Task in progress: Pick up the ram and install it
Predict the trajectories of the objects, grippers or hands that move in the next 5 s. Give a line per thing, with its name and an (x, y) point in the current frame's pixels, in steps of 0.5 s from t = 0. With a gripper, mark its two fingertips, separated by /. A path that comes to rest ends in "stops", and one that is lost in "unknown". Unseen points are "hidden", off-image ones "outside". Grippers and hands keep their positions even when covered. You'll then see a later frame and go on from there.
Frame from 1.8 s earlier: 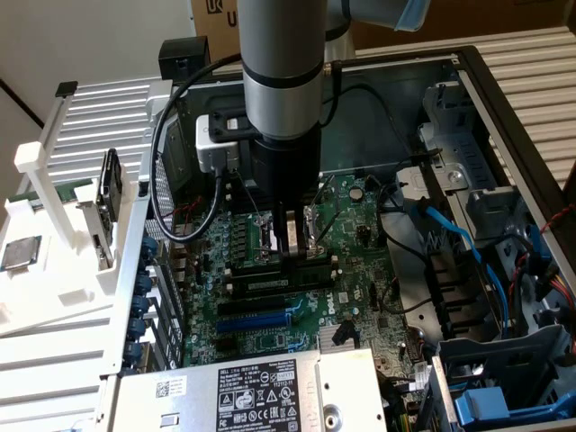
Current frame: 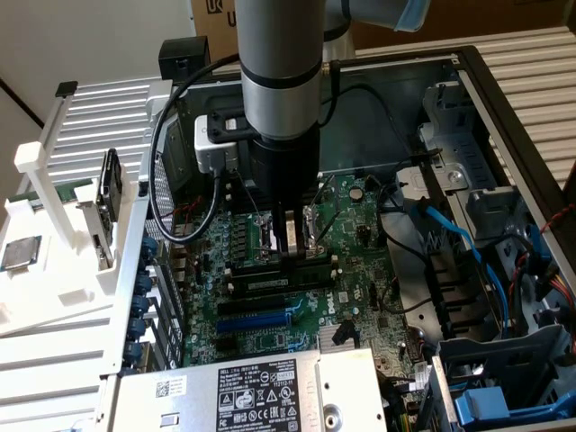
black robot gripper: (288, 274)/(287, 269) (287, 268)/(286, 263) (287, 264)/(286, 260) stops

